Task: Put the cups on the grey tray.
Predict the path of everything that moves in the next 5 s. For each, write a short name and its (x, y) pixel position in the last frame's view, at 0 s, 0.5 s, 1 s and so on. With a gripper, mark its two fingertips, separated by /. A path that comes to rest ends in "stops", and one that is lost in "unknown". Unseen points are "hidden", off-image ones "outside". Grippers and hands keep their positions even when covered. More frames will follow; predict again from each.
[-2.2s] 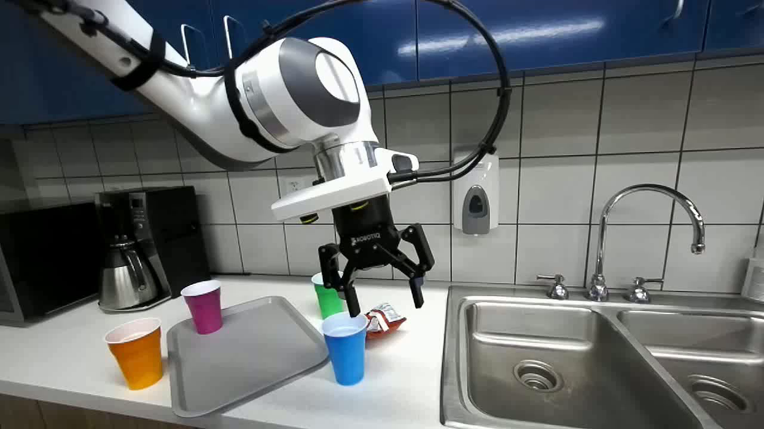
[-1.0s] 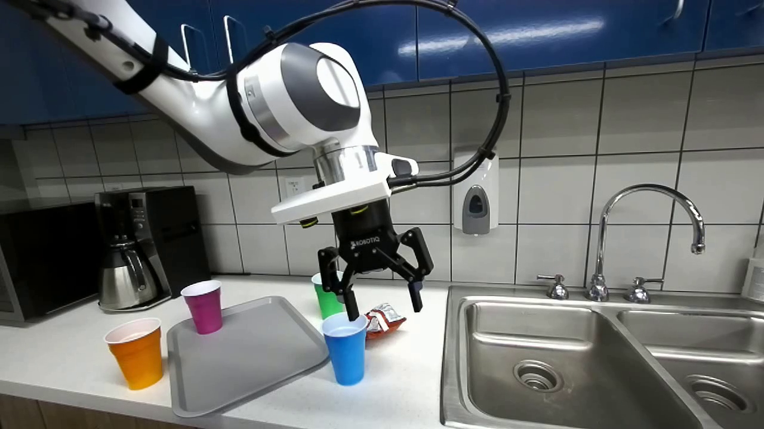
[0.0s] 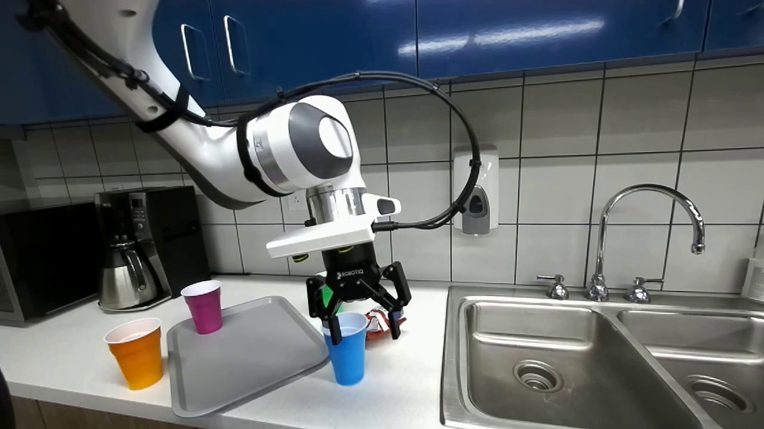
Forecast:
blue plastic cup: (346, 348) (346, 348) (346, 348) (346, 348) (346, 348) (346, 349) (347, 350) (344, 346) (328, 334) (300, 325) (281, 327)
gripper: (396, 337)/(341, 344) (390, 334)/(339, 338) (391, 326)/(345, 328) (390, 325)/(347, 326) (391, 335)/(349, 335) (383, 343)/(358, 343) (370, 343)/(367, 343) (368, 336)/(365, 336) (350, 325)/(348, 325) (319, 314)/(317, 314) (300, 317)/(298, 316)

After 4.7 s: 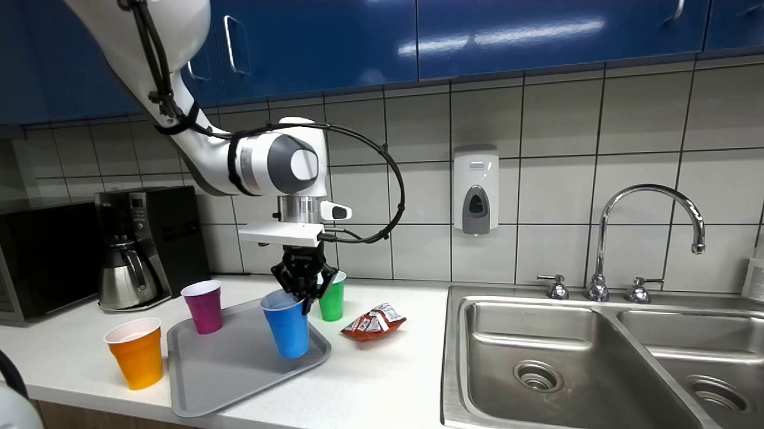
gripper: (308, 314)/(305, 314) (297, 321)/(295, 321) (299, 327)/(296, 327) (300, 328)/(298, 328) (302, 329)/(300, 328) (309, 333)/(293, 331) (320, 329)/(284, 324) (323, 309)/(286, 305) (327, 285)/(291, 281) stops

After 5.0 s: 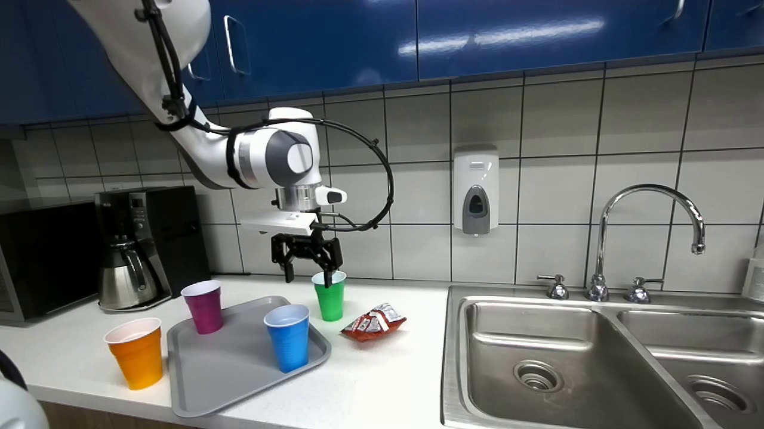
gripper: (328, 286)/(292, 282) (327, 298)/(291, 294) (322, 292)/(288, 289) (322, 282)/(291, 278) (325, 280)/(297, 274) (328, 277)/(302, 271) (330, 285)/(305, 278) (327, 287)/(313, 283) (322, 287)/(321, 286) (320, 283)/(319, 283) (313, 278)/(312, 278)

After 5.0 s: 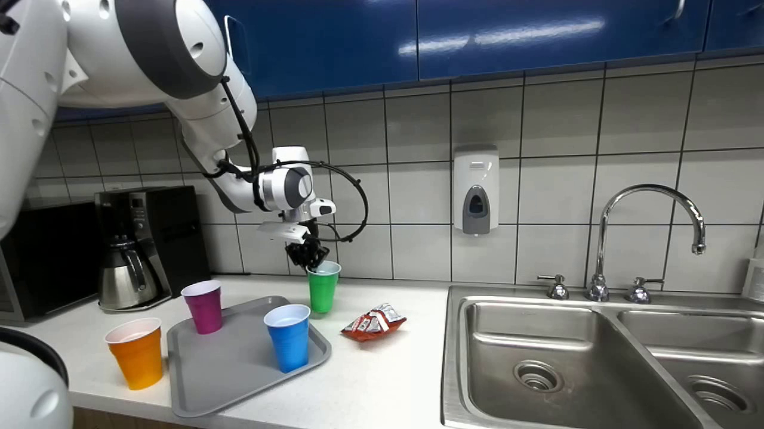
green plastic cup: (322, 286) (320, 282) (309, 283) (299, 288) (289, 297) (287, 301) (285, 304) (279, 306) stops
gripper: (313, 278)/(312, 278) (310, 274)/(308, 274) (298, 277)/(296, 277) (283, 280)/(281, 280) (276, 292)/(274, 292) (274, 299)/(272, 300) (273, 302)/(271, 302) (264, 305)/(262, 306) (267, 306)/(257, 309) (277, 299)/(246, 306) (278, 282)/(242, 290)

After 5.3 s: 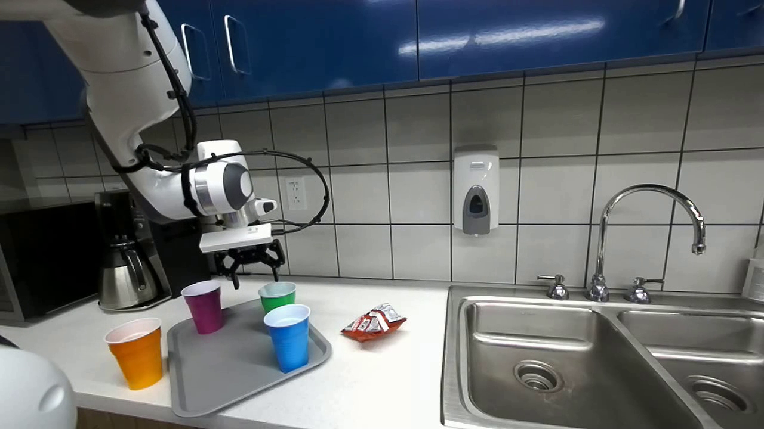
gripper: (276, 279)/(239, 287) (275, 279)/(239, 288) (275, 279)/(239, 288) (274, 281)/(238, 290) (271, 280)/(235, 288) (267, 276)/(231, 285) (254, 276)/(216, 286) (239, 285)/(198, 296) (222, 289)/(178, 302) (207, 298)/(161, 313) (202, 303)/(156, 319)

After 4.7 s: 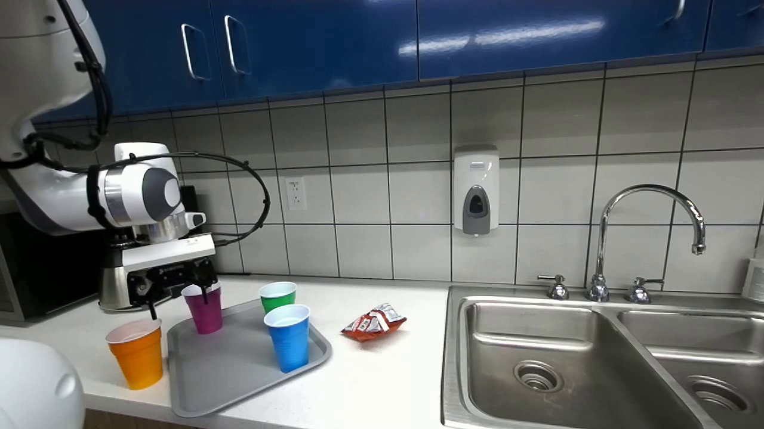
orange plastic cup: (137, 353) (137, 353) (137, 353) (137, 353) (137, 353) (137, 353) (137, 352) (139, 346) (141, 336) (154, 322) (186, 305)
gripper: (204, 302)/(158, 316) (200, 304)/(154, 319) (191, 310)/(144, 326) (190, 319)/(143, 335) (185, 324)/(136, 340) (181, 331)/(142, 344) (168, 342)/(157, 345) (160, 342)/(159, 342) (152, 335)/(151, 336) (181, 313)/(179, 313) (208, 300)/(206, 300)

